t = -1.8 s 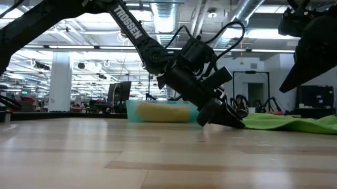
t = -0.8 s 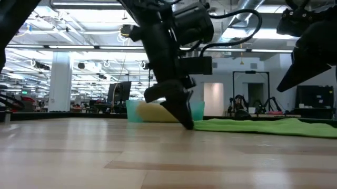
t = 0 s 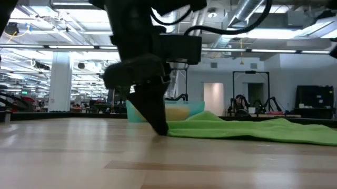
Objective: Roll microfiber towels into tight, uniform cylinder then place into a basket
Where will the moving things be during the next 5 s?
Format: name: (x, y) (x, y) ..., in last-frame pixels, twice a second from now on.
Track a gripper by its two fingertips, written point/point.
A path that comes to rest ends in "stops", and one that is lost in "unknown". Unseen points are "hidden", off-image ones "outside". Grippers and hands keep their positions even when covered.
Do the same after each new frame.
green microfiber towel: (253, 129) (240, 134) (237, 134) (237, 134) (238, 128) (239, 121) (235, 108) (223, 86) (212, 67) (205, 55) (201, 49)
robot's left gripper: (157, 138)/(157, 138) (131, 141)/(131, 141) (155, 109)/(155, 109) (152, 110)/(152, 110) (152, 109)/(152, 109) (139, 113)/(139, 113) (130, 91)/(130, 91) (144, 20)/(144, 20) (147, 2)/(147, 2) outside outside

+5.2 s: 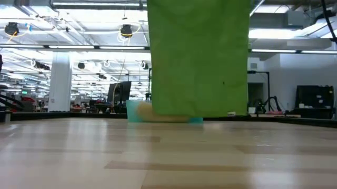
green microfiber towel: (199, 47) (202, 59) (202, 98) (187, 113) (186, 116) (185, 115) (185, 112) (187, 108) (196, 100) (192, 103) (190, 115)
robot's left gripper: outside outside (94, 5)/(94, 5) (90, 54)/(90, 54) (94, 73)/(94, 73) (90, 23)/(90, 23) (85, 29)/(85, 29) (103, 45)/(103, 45) (87, 31)/(87, 30) outside (85, 62)/(85, 62)
robot's right gripper: outside outside outside (266, 43)/(266, 43) (266, 70)/(266, 70) (314, 13)/(314, 13) (295, 23)/(295, 23) (277, 71)/(277, 71) (301, 29)/(301, 29) outside (282, 65)/(282, 65)

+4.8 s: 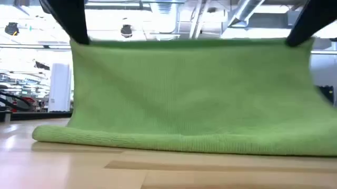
green microfiber towel: (192, 111) (187, 122) (188, 124) (190, 127) (192, 133) stops
robot's left gripper: (79, 42)/(79, 42) (100, 73)/(100, 73) (112, 83)/(112, 83) (114, 83)/(114, 83) (120, 82)/(122, 84) (110, 54)/(109, 52) (103, 57)/(100, 55) (120, 90)/(121, 92) (126, 95)/(127, 98) (125, 102)/(126, 104) (135, 100)/(136, 102)
robot's right gripper: (295, 36)/(295, 36) (273, 87)/(273, 87) (264, 97)/(264, 97) (261, 99)/(264, 97) (260, 100)/(264, 95) (285, 80)/(285, 76) (288, 55)/(284, 53) (259, 84)/(259, 79) (261, 107)/(258, 100) (244, 84)/(242, 79) (232, 99)/(229, 96)

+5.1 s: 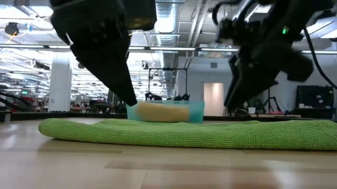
green microfiber towel: (192, 133) (202, 133) (219, 132) (211, 129) (212, 130) (212, 130) (212, 130) (213, 131) (215, 132) stops
robot's left gripper: (133, 102)/(134, 104) (112, 133)/(110, 137) (132, 128)/(133, 132) (144, 121)/(146, 125) (152, 104)/(153, 109) (169, 94)/(173, 96) (141, 111)/(145, 116) (143, 121)/(147, 126) (161, 115)/(164, 120) (160, 96)/(163, 101) (179, 106)/(183, 109)
robot's right gripper: (227, 104)/(224, 101) (238, 122)/(235, 119) (262, 128)/(260, 129) (255, 118)/(255, 122) (257, 111)/(254, 114) (278, 117)/(276, 115) (263, 126)/(263, 123) (259, 127)/(261, 129) (267, 118)/(264, 122) (294, 110)/(286, 111) (333, 54)/(317, 62)

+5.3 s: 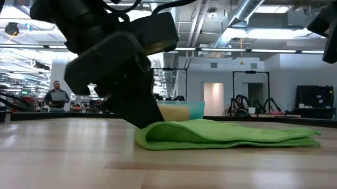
green microfiber towel: (216, 134) (199, 136) (193, 136) stops
robot's left gripper: (167, 135)/(169, 141) (141, 135)/(133, 144) (138, 97)/(129, 102) (150, 25)/(142, 14) outside outside (114, 11)/(97, 2) (124, 40)/(109, 32) outside outside outside
robot's right gripper: outside/(335, 56) (316, 48)/(305, 56) (295, 54)/(287, 60) outside outside outside outside/(255, 1) outside/(237, 5) outside outside outside

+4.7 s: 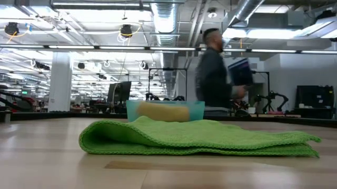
green microfiber towel: (193, 136) (193, 136) (193, 136) (193, 136) (193, 136) (193, 137) (192, 137) (192, 137) (182, 135) (194, 139) (205, 99)
robot's left gripper: outside outside outside (118, 28)/(94, 19) (112, 121)/(88, 140) (106, 137)/(85, 155) (104, 141)/(85, 160) (104, 143)/(87, 161) (113, 141)/(103, 153) (102, 148)/(102, 148) outside
robot's right gripper: outside outside outside (320, 79)/(272, 79) (320, 98)/(275, 96) (331, 172)/(282, 147) (302, 134)/(269, 121) (299, 155)/(270, 143) (266, 149)/(264, 148) (316, 154)/(311, 152) outside

